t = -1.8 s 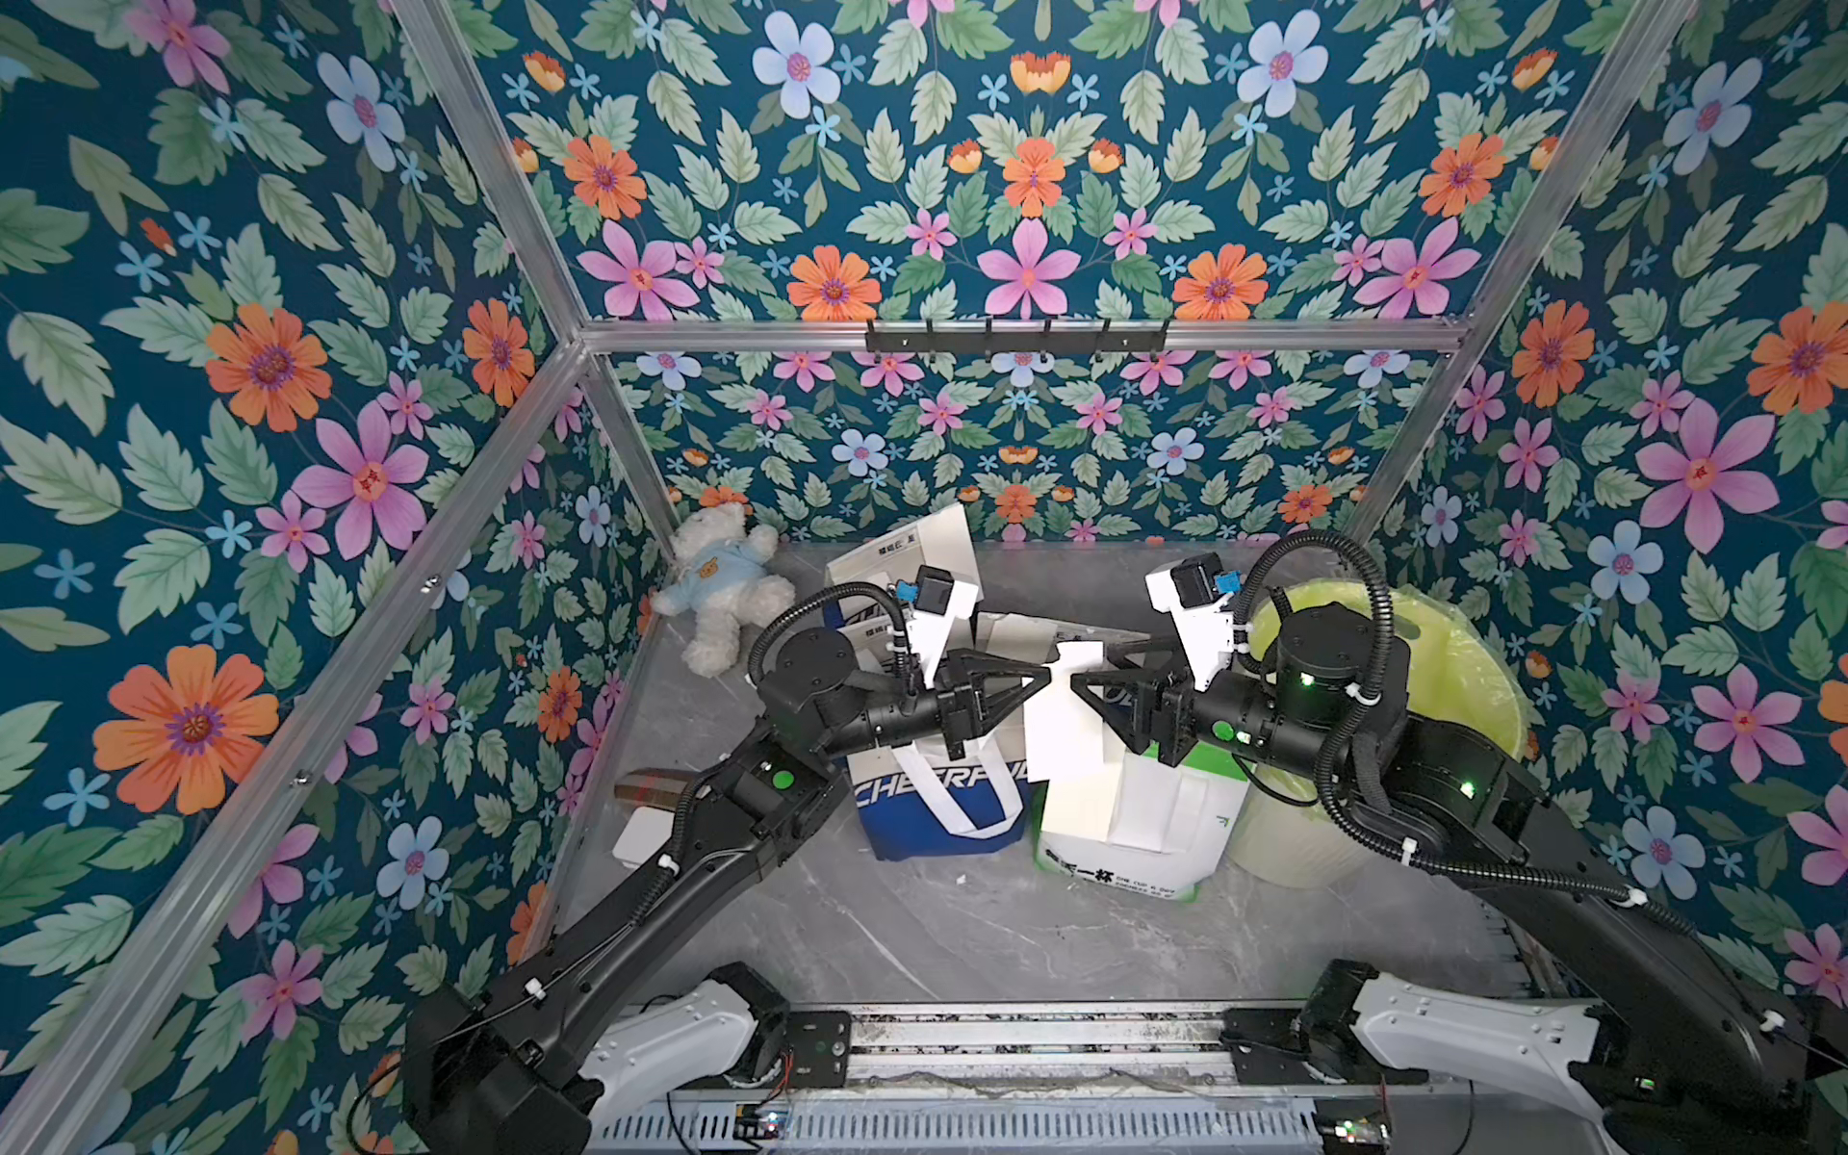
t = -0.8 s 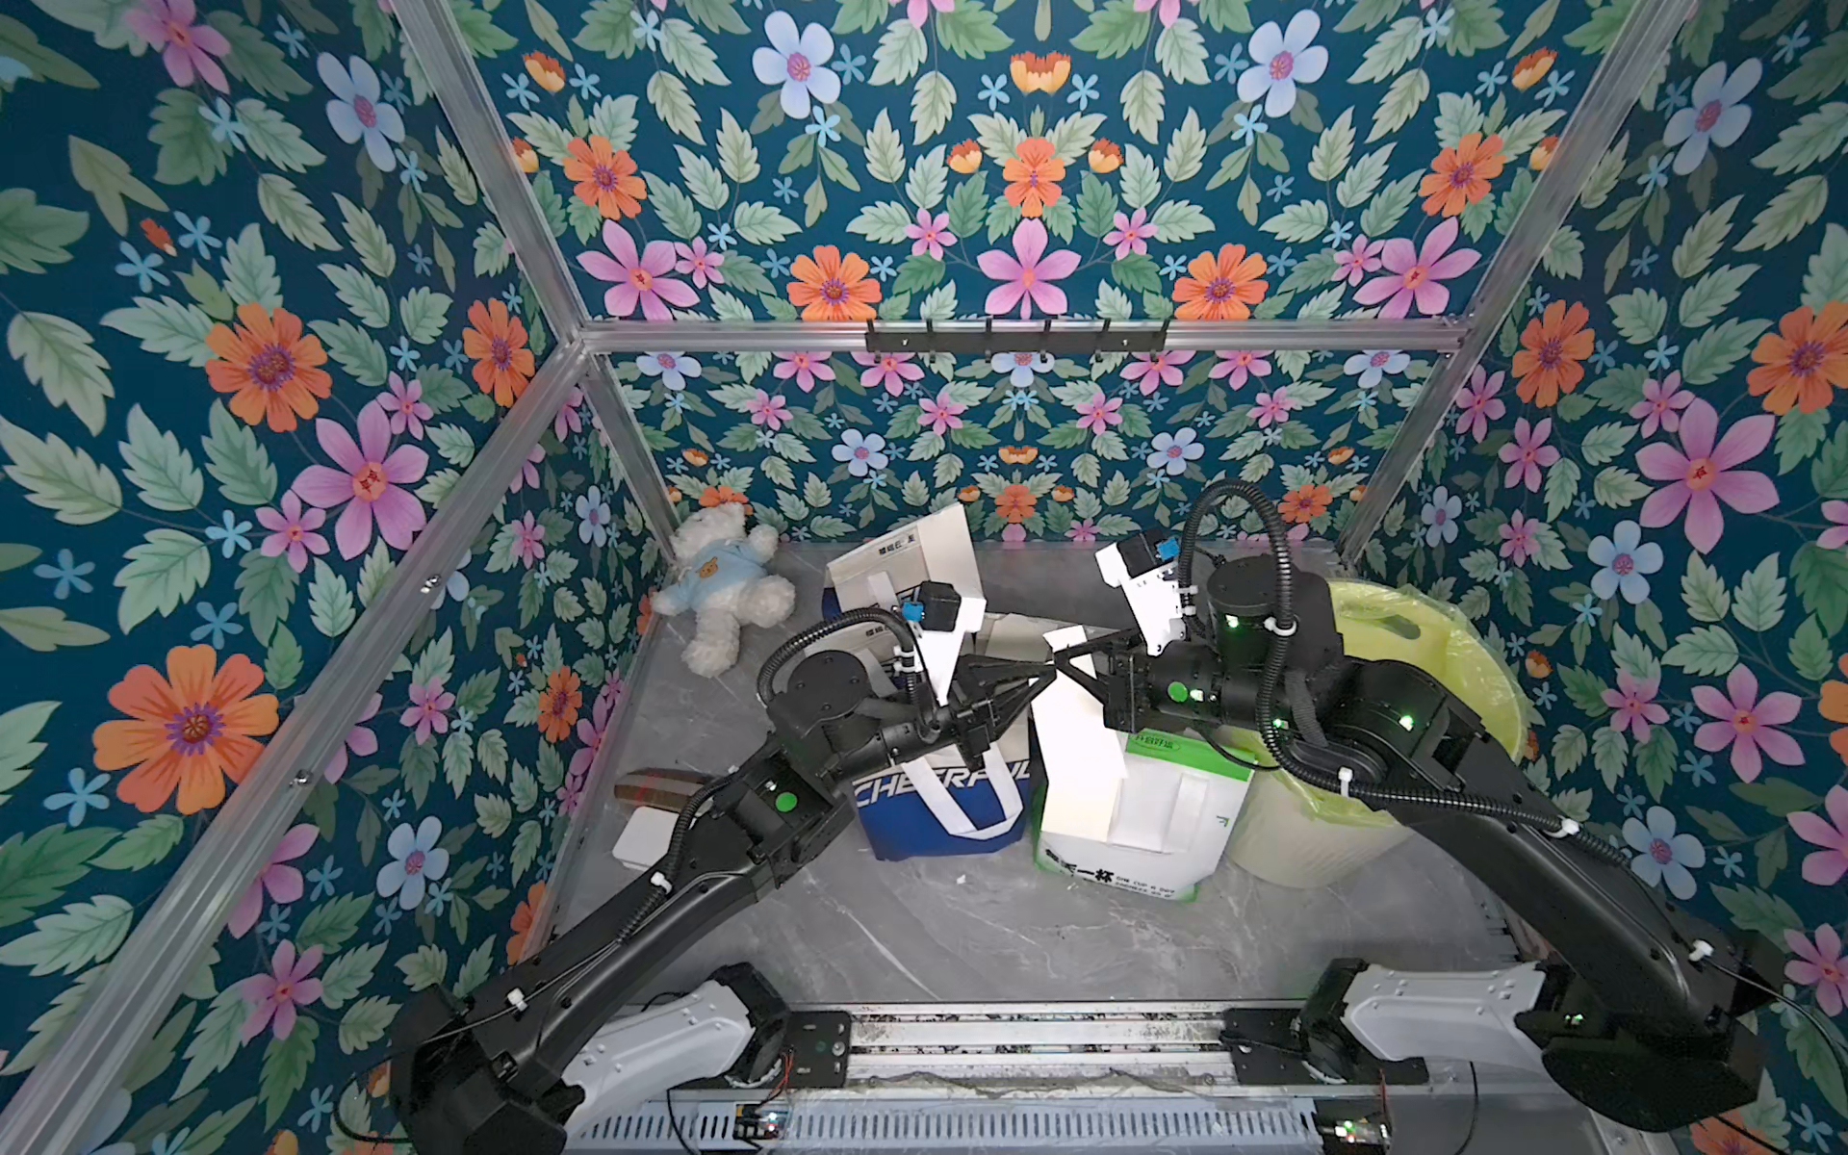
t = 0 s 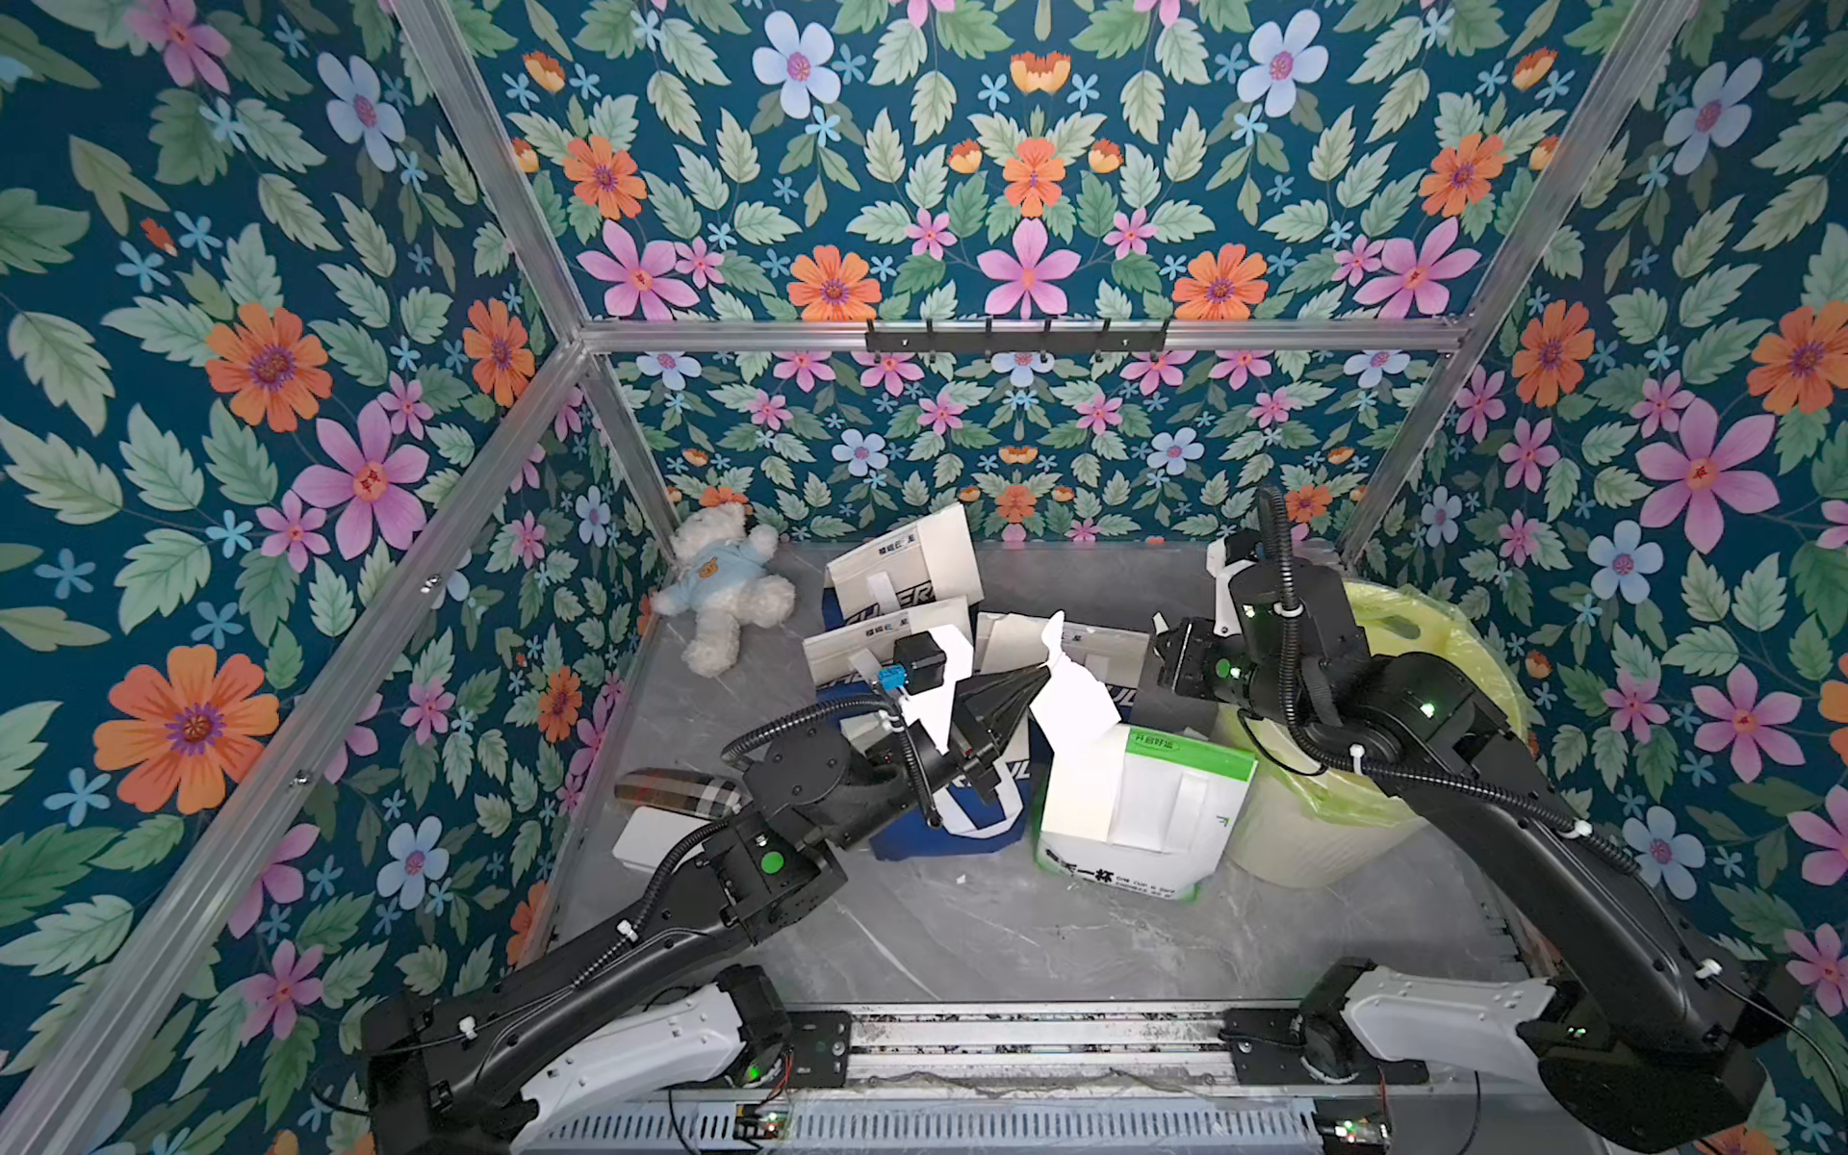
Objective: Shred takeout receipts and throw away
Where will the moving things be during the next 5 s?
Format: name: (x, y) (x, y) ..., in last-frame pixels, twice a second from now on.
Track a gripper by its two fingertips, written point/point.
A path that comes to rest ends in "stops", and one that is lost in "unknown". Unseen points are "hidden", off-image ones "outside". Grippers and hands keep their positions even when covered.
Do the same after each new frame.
first white paper receipt: (1074, 696) (1097, 690) (1120, 694) (1134, 701) (1139, 693) (1144, 684) (1148, 692) (1152, 710) (1157, 725) stops
robot's left gripper: (1048, 670)/(1049, 670) (1071, 658)/(1071, 658) (1106, 664)/(1106, 664) (1131, 681)/(1132, 681) (1100, 659)/(1101, 659) (1098, 645)/(1099, 645) (1102, 638)/(1107, 644) (1125, 630)/(1165, 692) (1134, 669)/(1153, 708) (1164, 675)/(1169, 684) (1144, 680)/(1150, 691)
robot's right gripper: (1159, 641)/(1162, 642) (1343, 638)/(1345, 639) (1301, 680)/(1365, 715) (1240, 644)/(1274, 649) (1193, 663)/(1199, 659) (1161, 667)/(1163, 661) (1131, 673)/(1132, 672) (1139, 696)/(1139, 695) (1142, 713)/(1142, 712) stops

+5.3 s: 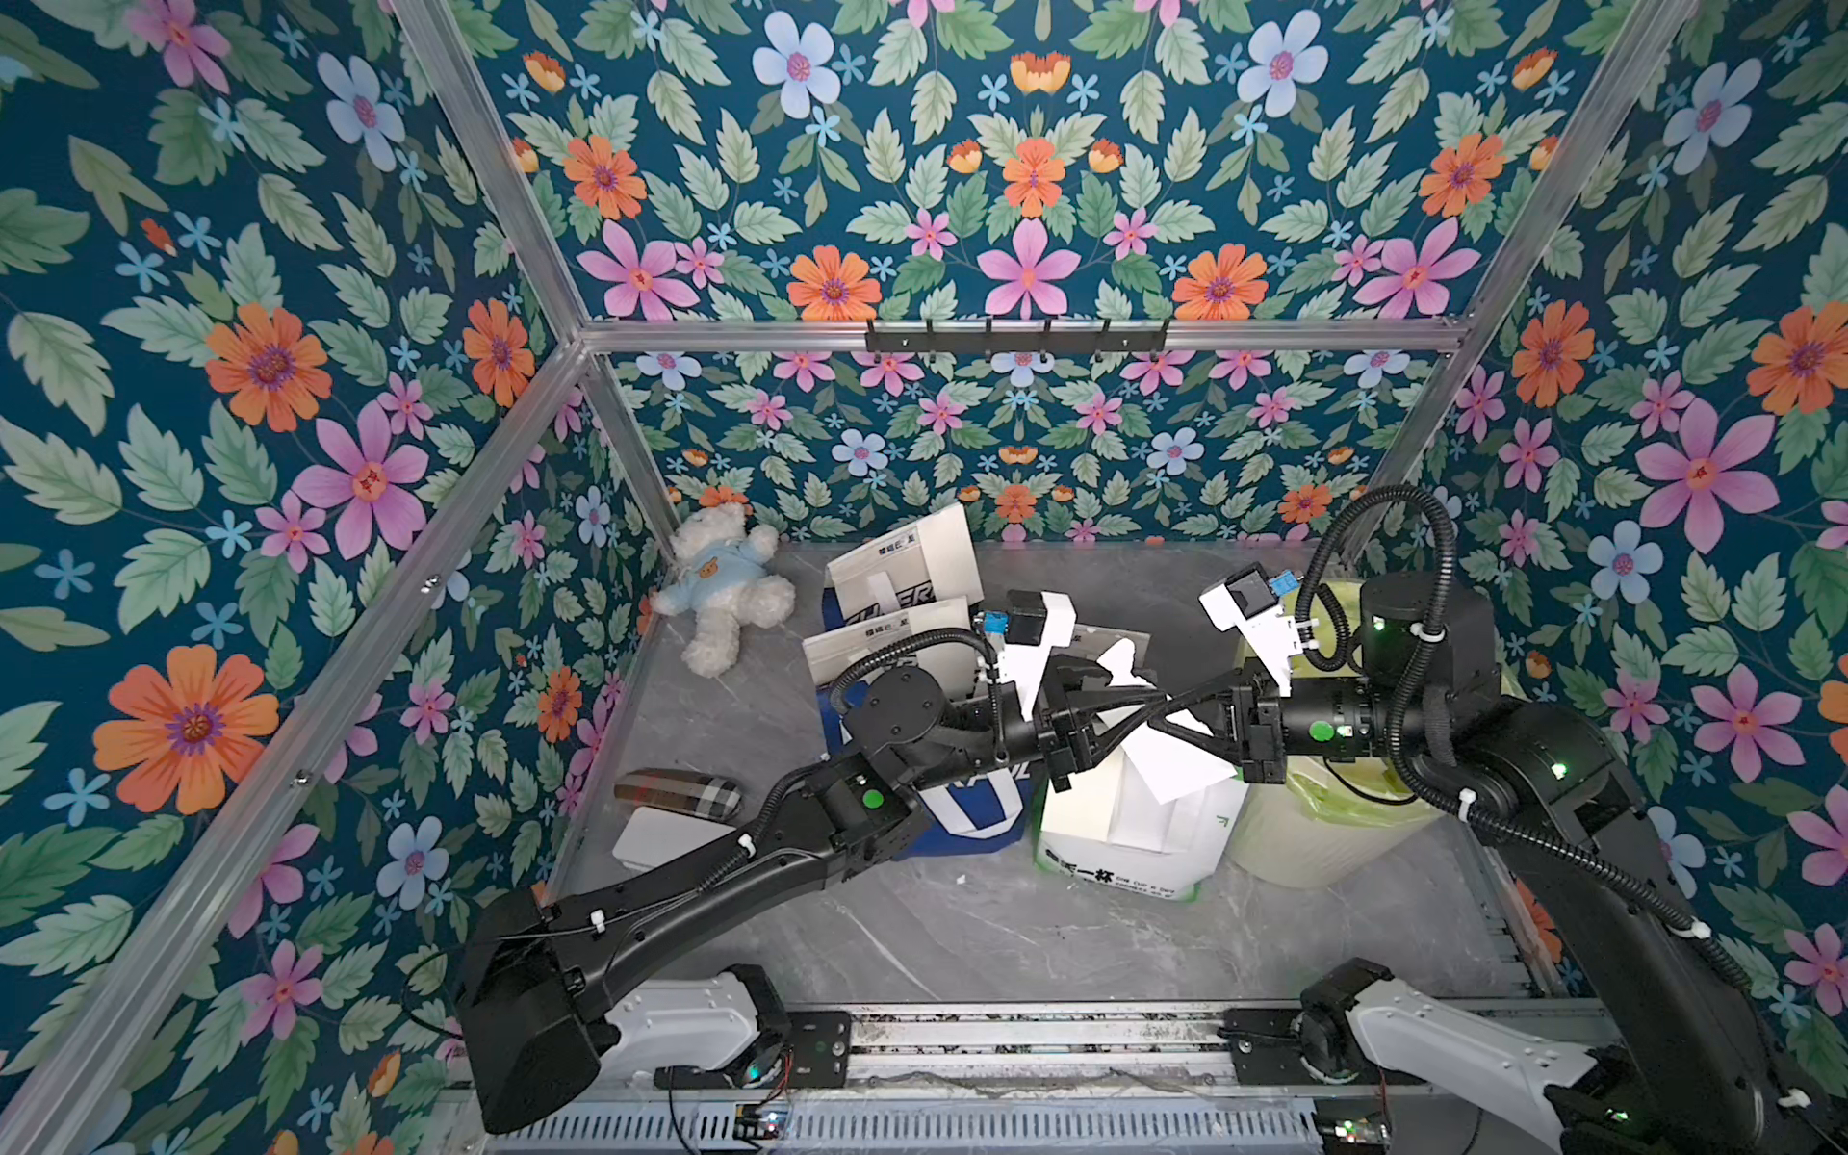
first white paper receipt: (1164, 736) (1166, 736) (1138, 739) (1242, 661) hidden hidden hidden hidden hidden hidden hidden
robot's left gripper: (1155, 675)/(1164, 694) (1154, 678)/(1154, 678) (1136, 633)/(1136, 633) (1140, 590)/(1140, 591) (1330, 614)/(1330, 614) (1336, 644)/(1375, 651) (1325, 620)/(1402, 659) (1243, 564)/(1304, 644) (1082, 649)/(1119, 713) (1098, 664)/(1118, 704) (1097, 703)/(1110, 737)
robot's right gripper: (1148, 715)/(1149, 714) (1152, 713)/(1152, 713) (1141, 748)/(1142, 747) (1243, 667)/(1245, 666) (1383, 724)/(1385, 725) (1373, 716)/(1461, 740) (1365, 691)/(1436, 711) (1288, 704)/(1338, 701) (1210, 764)/(1240, 760) (1168, 786)/(1201, 784) (1141, 766)/(1175, 766)

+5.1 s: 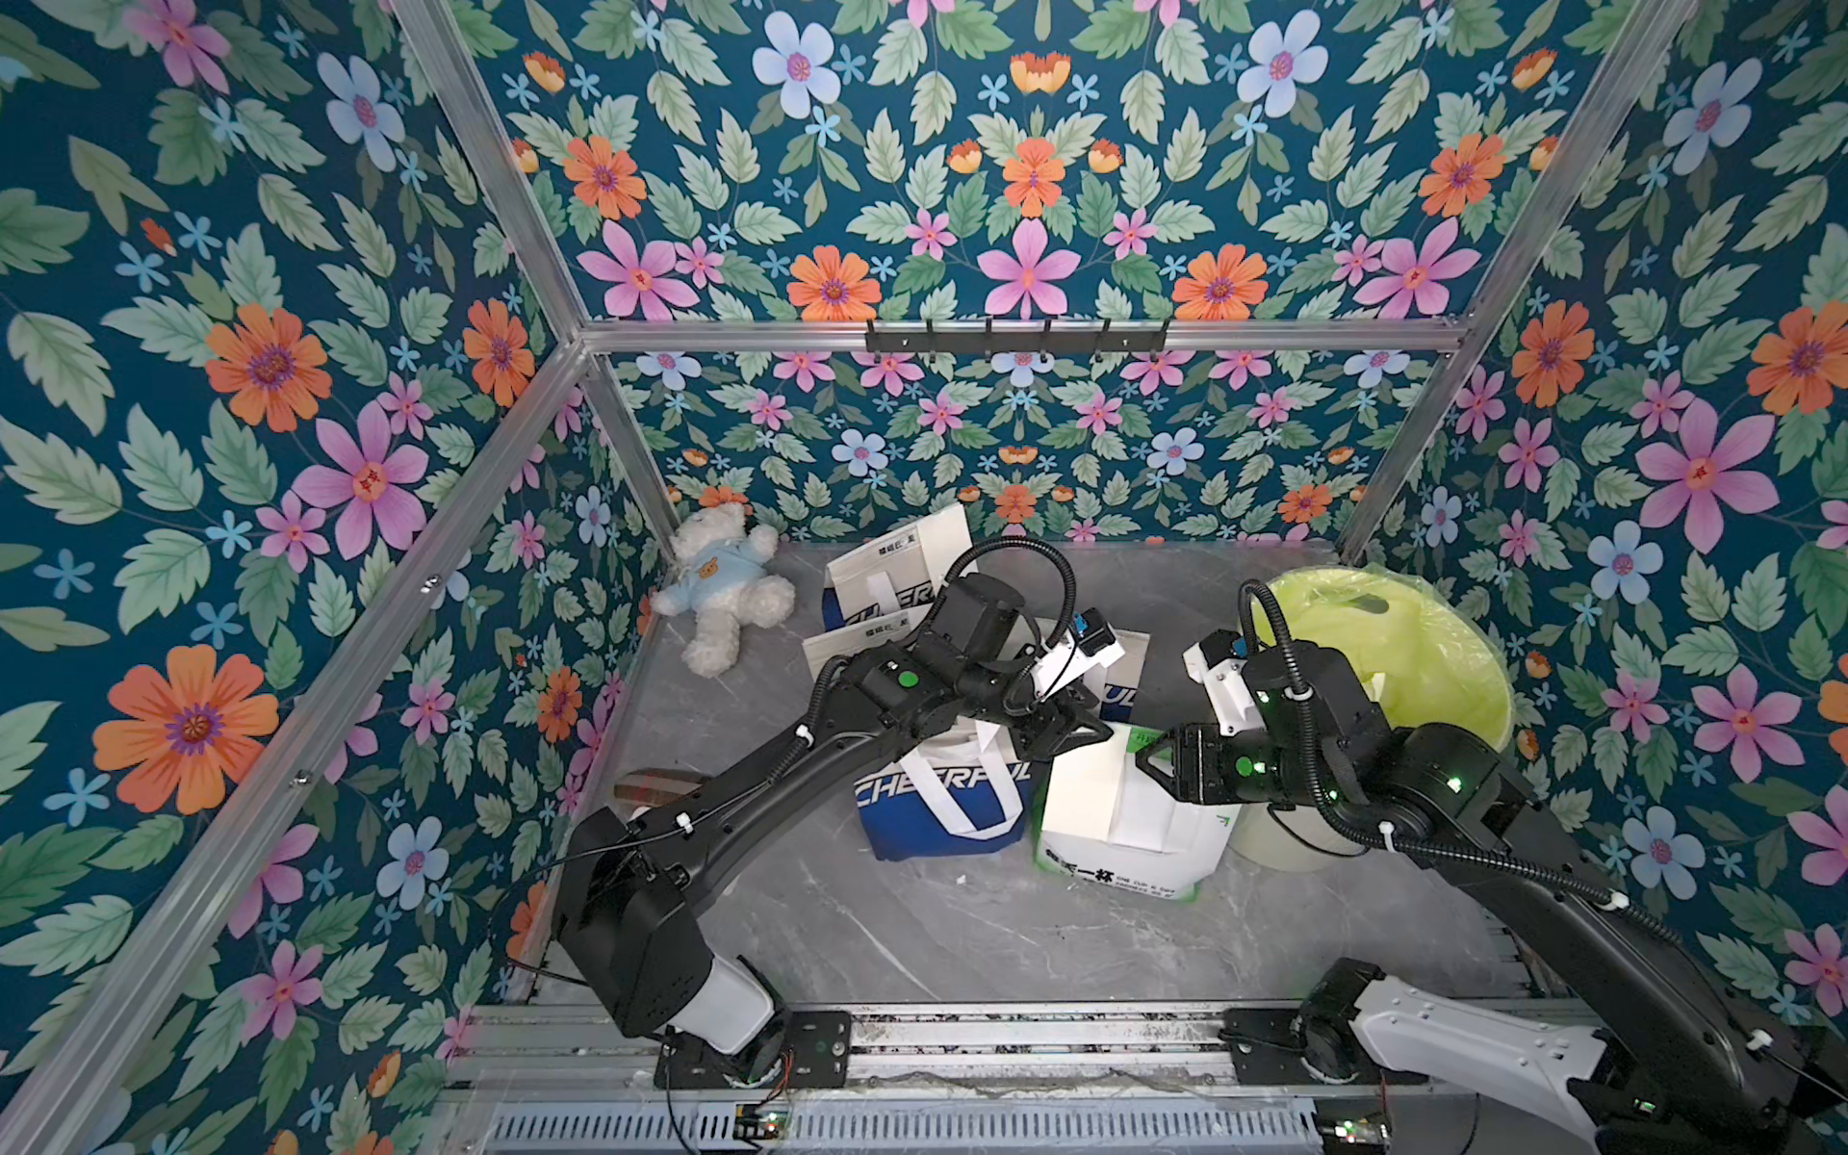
second white paper receipt: (1086, 780) (1083, 788) (1086, 803) (1085, 814) (1083, 807) (1086, 795) (1103, 810) (1125, 816) (1155, 811) (1152, 803) (1174, 776)
blue takeout bag with white handles: (938, 785) (932, 793) (930, 800) (930, 800) (930, 804) (934, 821) (940, 823) (947, 827) (956, 837) stops
robot's left gripper: (1099, 707)/(1111, 737) (1097, 736)/(1098, 737) (1097, 748)/(1098, 749) (1097, 747)/(1097, 748) (1097, 742)/(1097, 743) (1047, 693)/(1077, 765) (1046, 704)/(1067, 772) (1061, 722)/(1075, 787) (1072, 743)/(1085, 811) (1104, 751)/(1114, 784) (1095, 753)/(1100, 765)
robot's right gripper: (1138, 760)/(1171, 760) (1121, 758)/(1152, 758) (1091, 764)/(1118, 761) (1090, 763)/(1099, 762) (1080, 764)/(1093, 762) (1095, 749)/(1097, 749) (1099, 758)/(1101, 758) (1105, 762)/(1107, 761) (1117, 756)/(1118, 756) (1114, 744)/(1115, 744) (1137, 719)/(1138, 719)

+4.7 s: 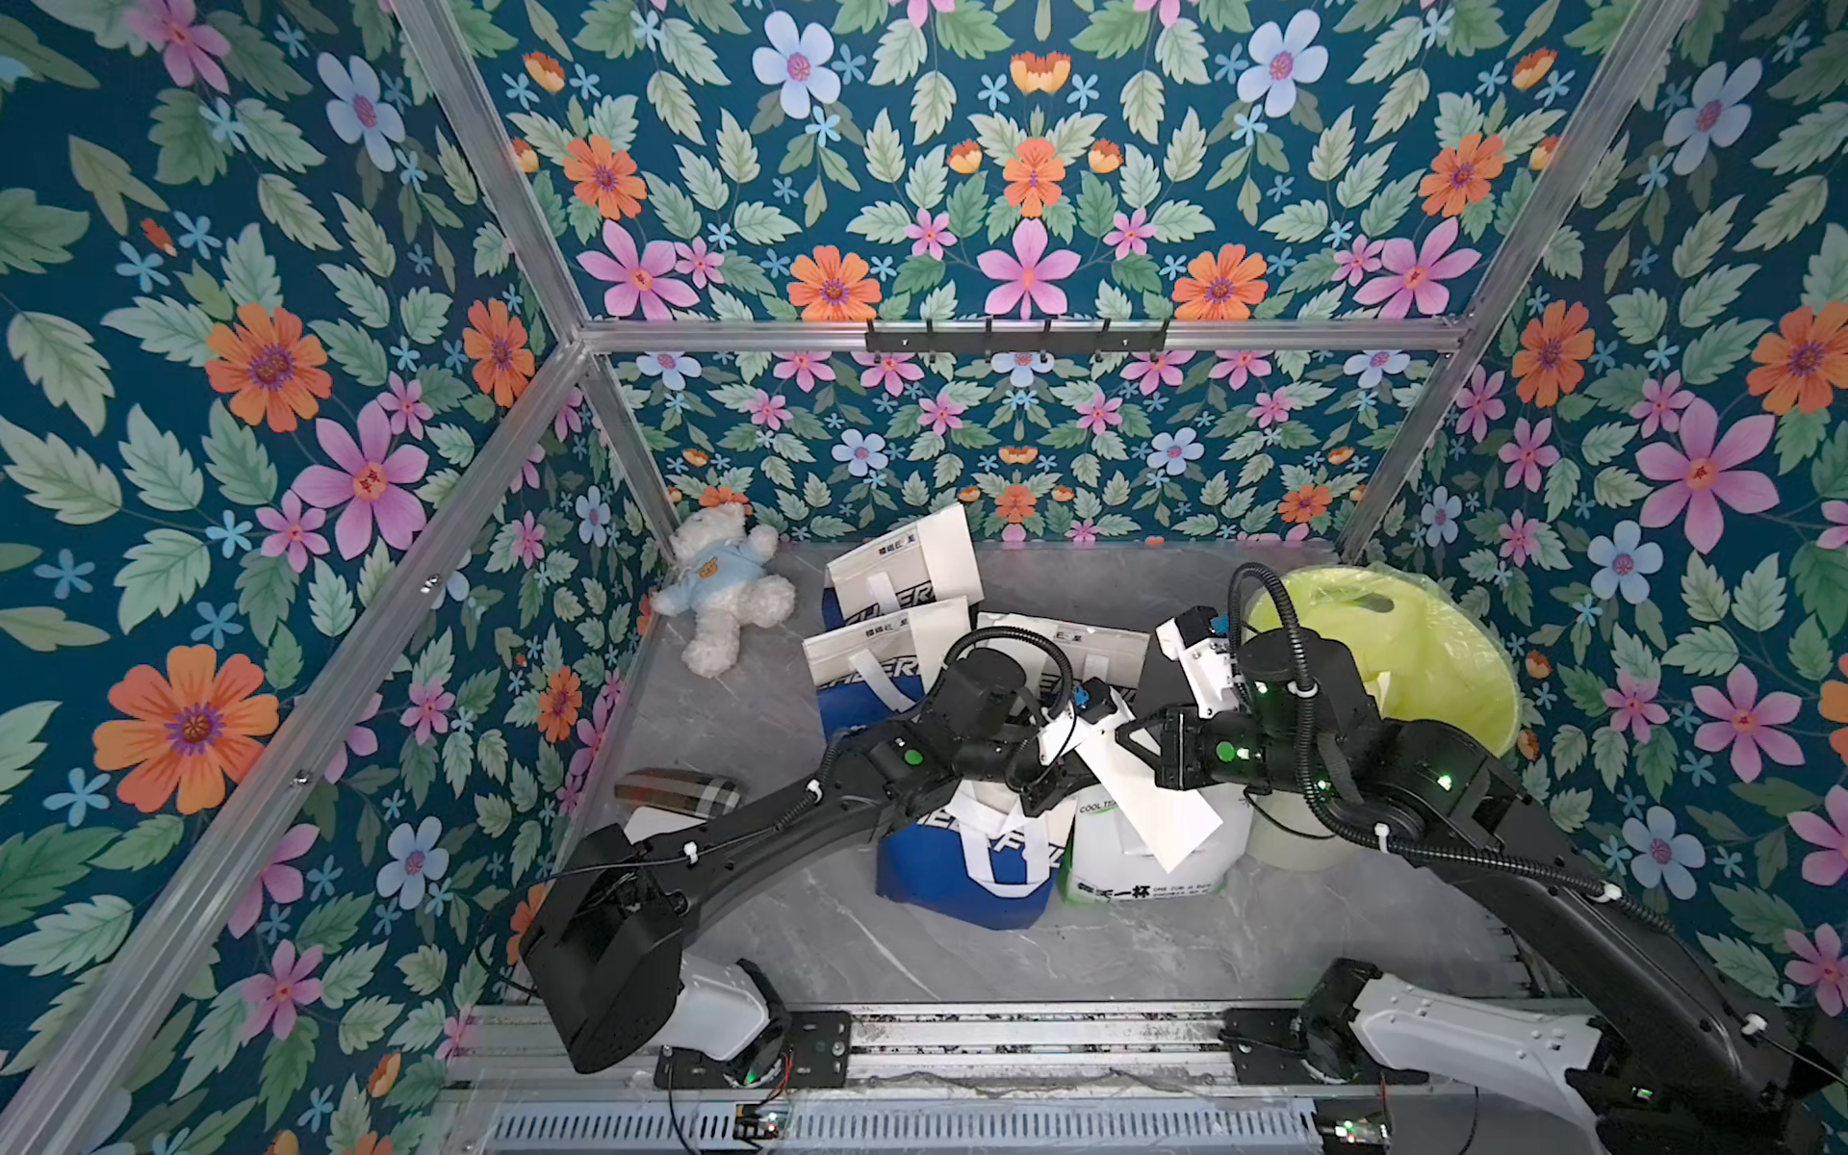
second white paper receipt: (1149, 791) (1190, 765) (1211, 763) (1222, 757) (1217, 745) (1211, 733) (1208, 731) (1198, 728) (1189, 731) (1187, 743) (1183, 753)
robot's left gripper: (1107, 756)/(1113, 774) (1089, 751)/(1093, 761) (1046, 639)/(1094, 721) (1171, 638)/(1192, 704) (1185, 653)/(1192, 698) (1187, 653)/(1191, 675) (1187, 659)/(1188, 664) (1186, 655)/(1187, 657) (1186, 690)/(1187, 690) (1185, 697)/(1185, 698) (1183, 705)/(1183, 705)
robot's right gripper: (1117, 735)/(1119, 735) (1165, 709)/(1167, 709) (1229, 717)/(1230, 717) (1210, 687)/(1211, 686) (1210, 672)/(1211, 671) (1199, 674)/(1200, 673) (1199, 677)/(1200, 676) (1208, 686)/(1231, 666) (1198, 727)/(1218, 705) (1192, 732)/(1222, 703) (1184, 715)/(1207, 695)

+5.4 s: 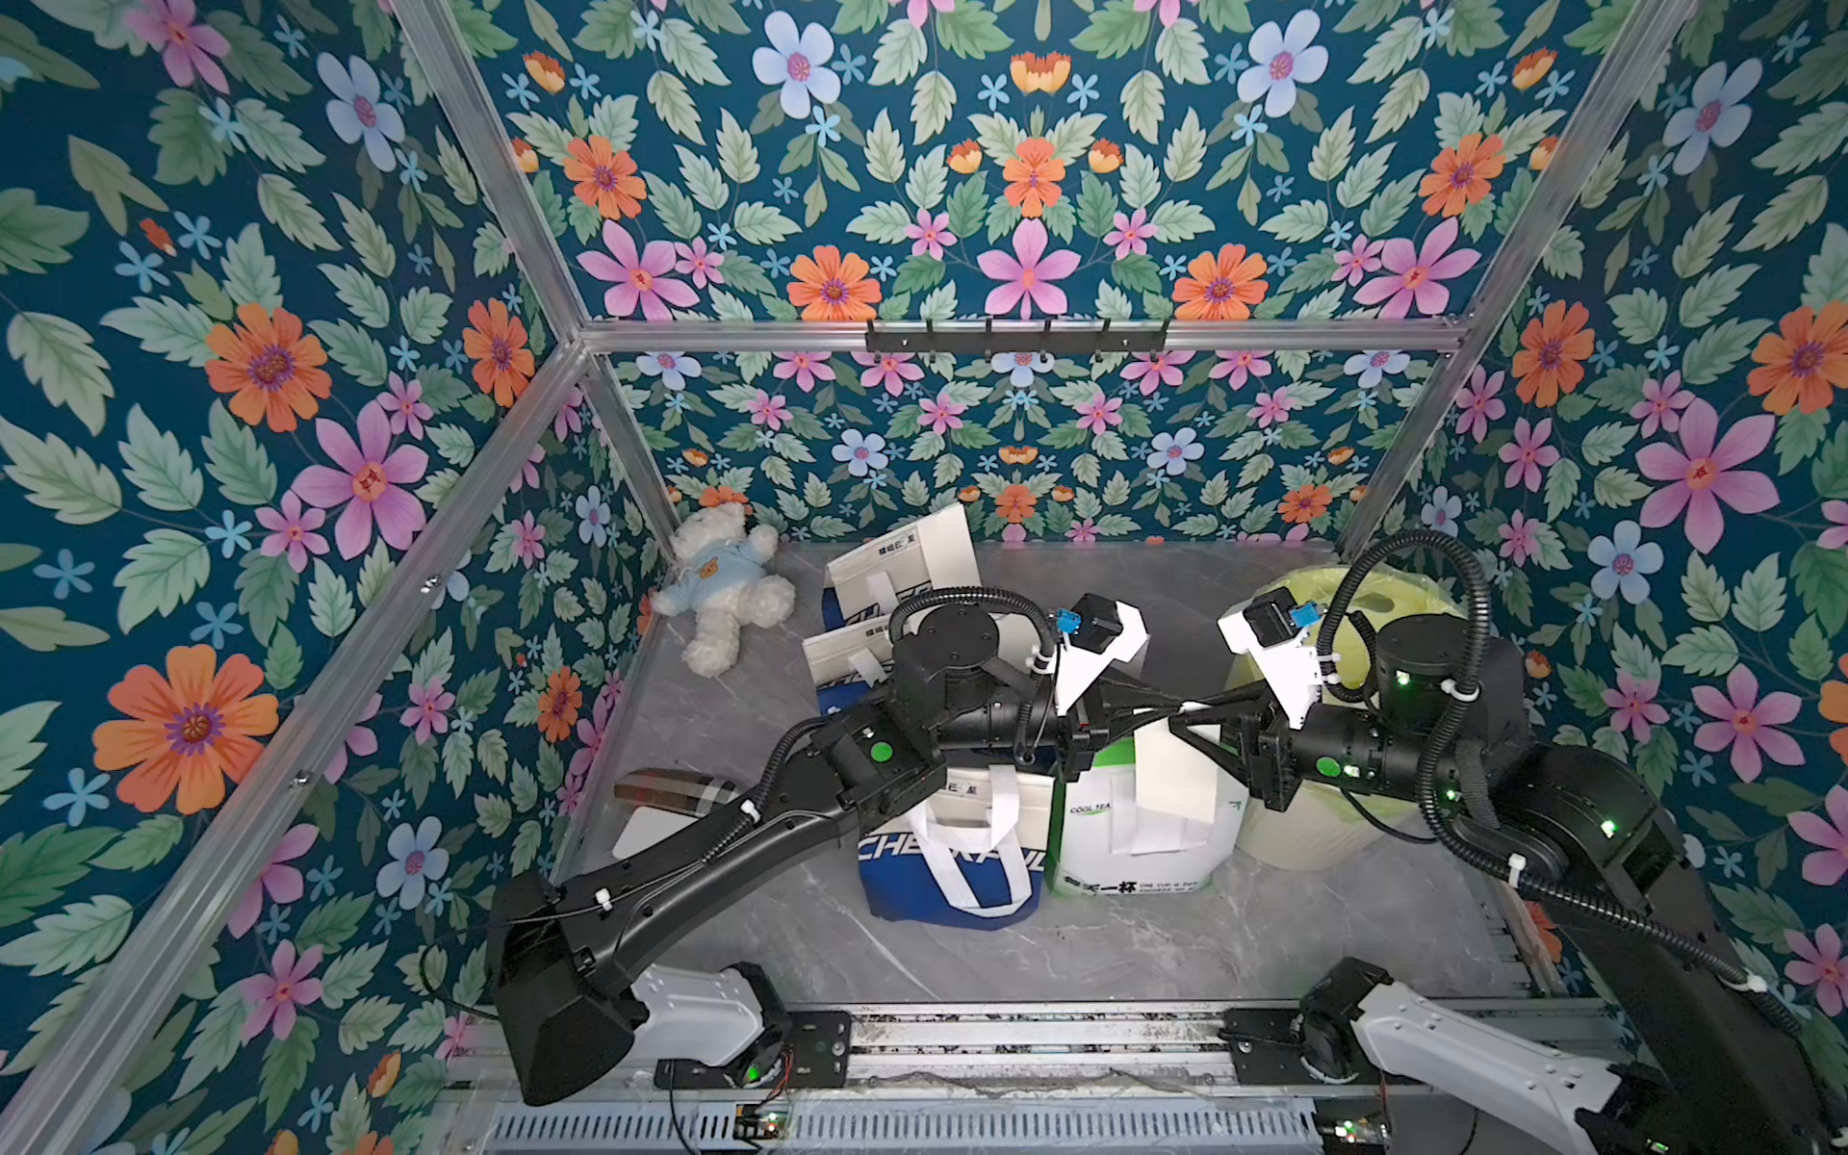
second white paper receipt: (1175, 762) (1172, 748) (1168, 746) (1169, 754) (1184, 728) (1161, 762) (1223, 770) (1272, 784) (1264, 822) (1275, 805) (1291, 751)
robot's left gripper: (1181, 706)/(1181, 706) (1179, 704)/(1179, 704) (1180, 707)/(1180, 707) (1185, 690)/(1185, 690) (1188, 668)/(1188, 668) (1170, 656)/(1170, 656) (1166, 655)/(1166, 655) (1297, 572)/(1298, 572) (1329, 603)/(1377, 653) (1305, 578)/(1353, 644) (1313, 604)/(1357, 662)
robot's right gripper: (1171, 721)/(1179, 711) (1168, 718)/(1176, 709) (1180, 707)/(1186, 702) (1179, 710)/(1180, 709) (1199, 709)/(1200, 707) (1201, 709)/(1203, 708) (1293, 668)/(1295, 667) (1310, 767)/(1311, 766) (1308, 805)/(1309, 804) (1328, 768)/(1329, 767) (1420, 718)/(1422, 718)

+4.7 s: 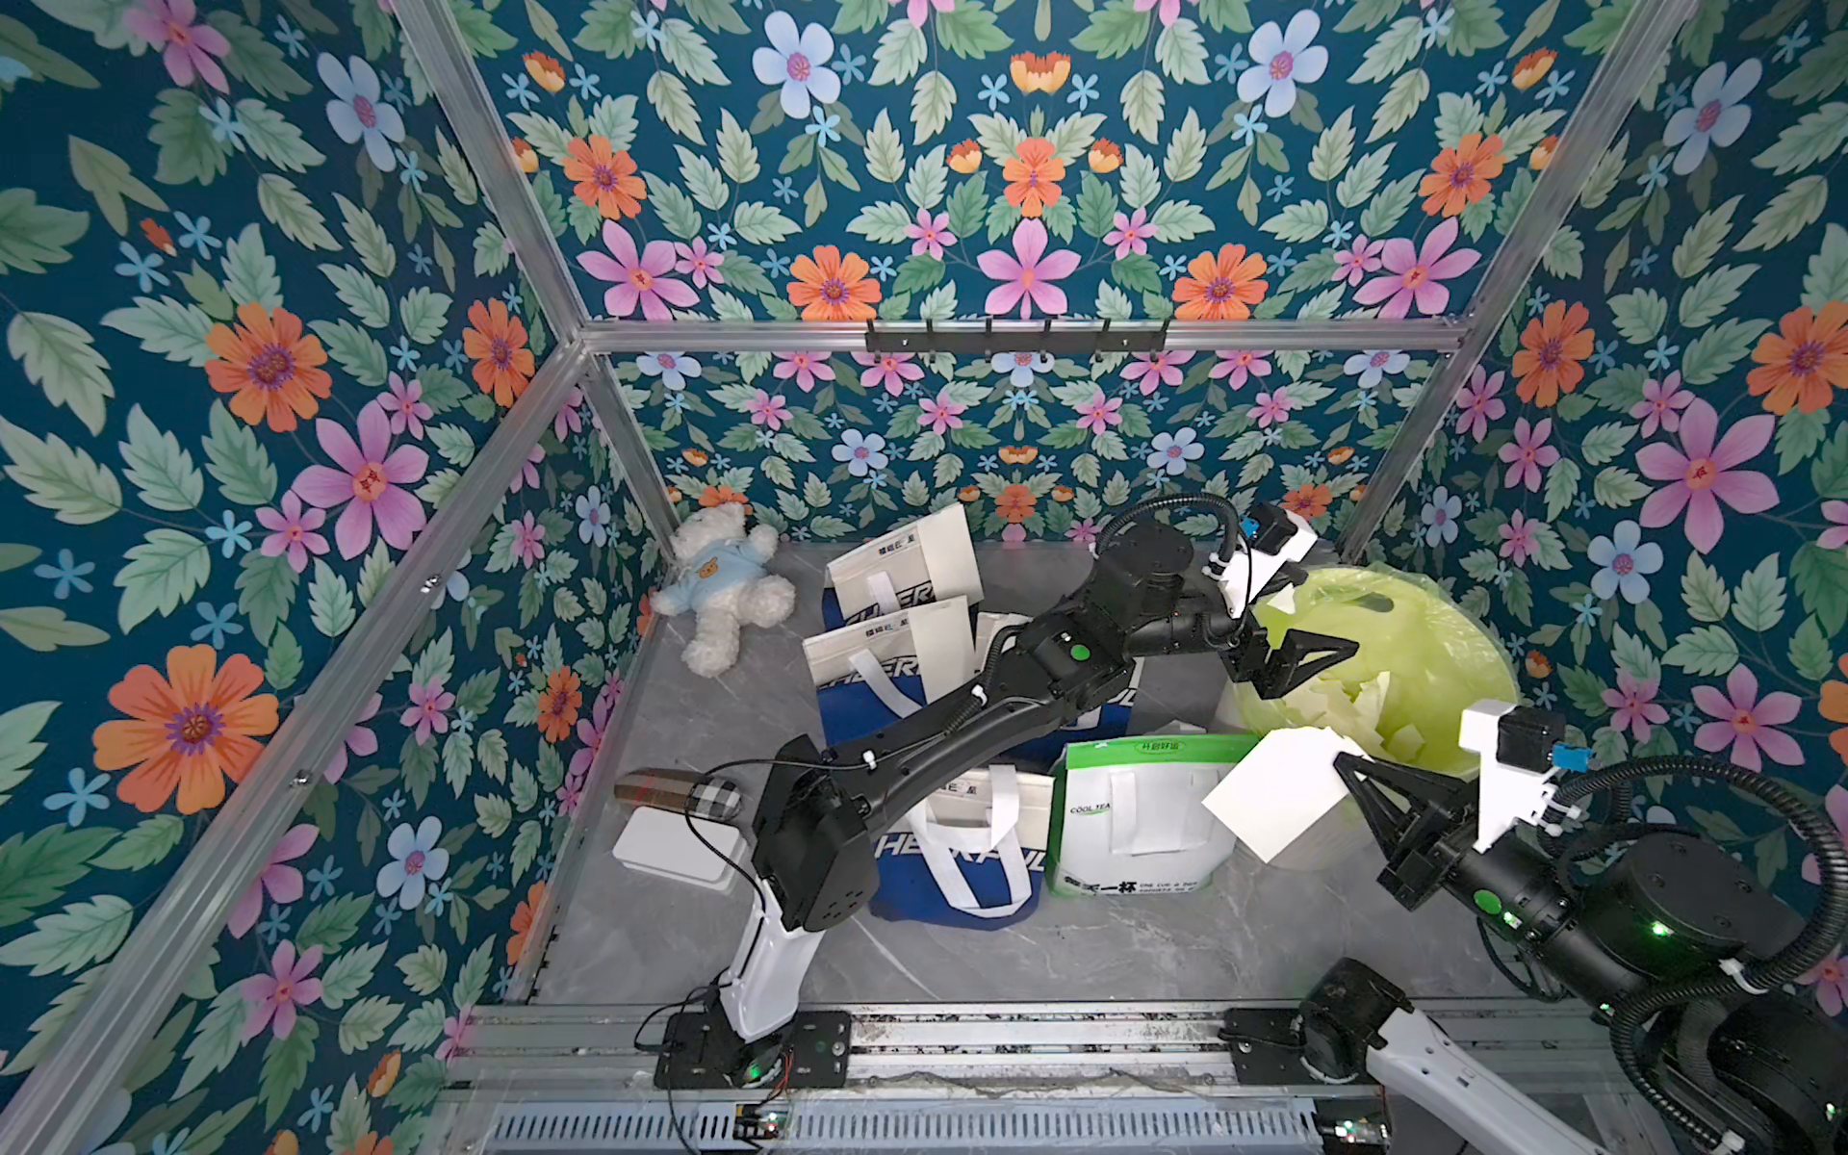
second white paper receipt: (1282, 791) (1296, 724) (1311, 656) (1329, 642) (1349, 662) (1253, 696) (1196, 718) (1187, 726) stops
robot's left gripper: (1308, 577)/(1355, 645) (1322, 598)/(1359, 658) (1342, 620)/(1357, 685) (1330, 624)/(1340, 690) (1318, 611)/(1339, 677) (1224, 578)/(1238, 650) (1200, 676)/(1199, 710) (1193, 668)/(1194, 699) (1198, 674)/(1199, 674) stops
robot's right gripper: (1333, 754)/(1334, 753) (1453, 698)/(1455, 699) (1389, 625)/(1392, 625) (1398, 611)/(1401, 611) (1433, 648)/(1435, 649) (1282, 655)/(1284, 654) (1234, 673)/(1234, 672) (1229, 681)/(1230, 680) (1235, 683)/(1252, 667) (1218, 685)/(1233, 666) (1217, 693)/(1219, 691)

